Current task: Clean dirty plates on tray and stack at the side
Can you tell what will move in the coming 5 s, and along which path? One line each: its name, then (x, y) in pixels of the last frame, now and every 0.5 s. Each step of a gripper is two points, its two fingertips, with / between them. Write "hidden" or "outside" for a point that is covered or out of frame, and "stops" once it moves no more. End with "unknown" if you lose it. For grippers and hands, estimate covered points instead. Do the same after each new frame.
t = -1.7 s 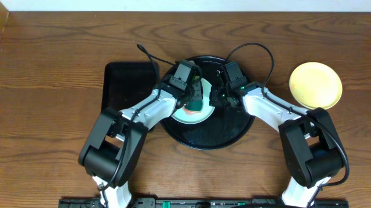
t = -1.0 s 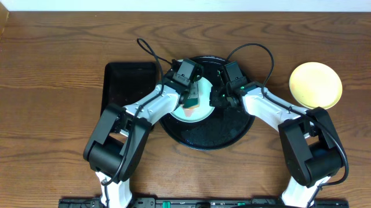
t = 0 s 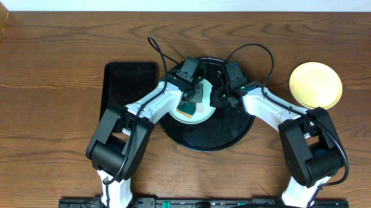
green and yellow sponge: (187, 108) (194, 100) (194, 95) (182, 101) (184, 106) (190, 100) (189, 96) (180, 106) (182, 110) (183, 107) (185, 105)
robot's left gripper: (192, 94)/(194, 94) (200, 85)/(201, 85) (193, 81)/(195, 80) (178, 88)/(180, 88) (185, 93)/(186, 93) (199, 83)/(200, 83) (183, 83)/(185, 83) (173, 96)/(174, 96) (182, 97)/(183, 97) (184, 92)/(186, 92) (190, 90)/(192, 90)

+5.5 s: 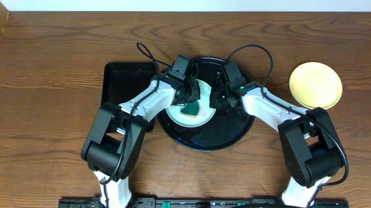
green and yellow sponge: (191, 108) (182, 109) (164, 104) (130, 100) (121, 100) (125, 104) stops
pale mint plate: (191, 103) (190, 103) (189, 103) (189, 103) (190, 103) (196, 101) (224, 87) (224, 83) (220, 76) (219, 77) (218, 79)
robot's left gripper: (193, 96)/(194, 96) (178, 96)/(179, 96) (172, 82)/(173, 82) (117, 68)/(119, 68) (120, 90)/(125, 90) (107, 82)/(130, 82) (98, 72)/(125, 72) stops
robot's right gripper: (214, 102)/(214, 102) (214, 102)/(214, 102) (214, 103)/(214, 103) (214, 103)/(214, 103) (214, 103)/(214, 103) (220, 96)/(220, 96) (258, 81)/(258, 81) (242, 81)/(242, 81) (235, 77)/(235, 77) (230, 71)/(230, 71) (229, 71)/(229, 71)

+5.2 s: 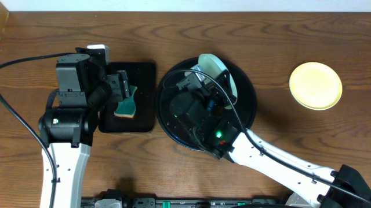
pale mint plate: (218, 80) (210, 87) (231, 84) (251, 82) (303, 84) (326, 84) (315, 85) stops
robot's left gripper: (99, 74)/(126, 74) (99, 75)/(126, 75) (100, 80)/(127, 79) (102, 82)/(128, 82) (103, 83)/(129, 82) (103, 82)/(129, 82) (103, 82)/(129, 82) (102, 90)/(129, 90) (107, 140)/(136, 147) (107, 145)/(136, 152) (109, 150)/(137, 156)
robot's right gripper: (226, 72)/(226, 72) (220, 76)/(220, 76) (222, 84)/(222, 84) (282, 82)/(282, 82) (349, 99)/(349, 99) (351, 97)/(351, 97) (337, 88)/(348, 100) (323, 73)/(346, 85) (294, 145)/(331, 145) (283, 163)/(317, 166) (277, 177)/(309, 182)

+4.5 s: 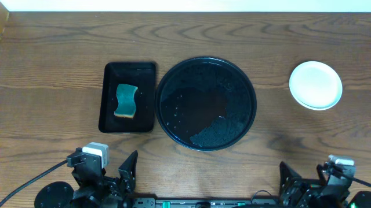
robot's left gripper: (107, 145)/(136, 152) (109, 150)/(137, 156) (101, 142)/(136, 150) (112, 113)/(143, 119) (113, 116)/(143, 121) (112, 116)/(142, 120) (100, 118)/(131, 118) stops
robot's right gripper: (283, 163)/(317, 166) (277, 177)/(309, 182) (277, 177)/(309, 182) (277, 177)/(309, 182) (277, 177)/(309, 182) (277, 177)/(309, 182) (277, 177)/(309, 182) (277, 177)/(309, 182) (278, 176)/(310, 180) (260, 143)/(291, 128) (244, 139)/(271, 121)

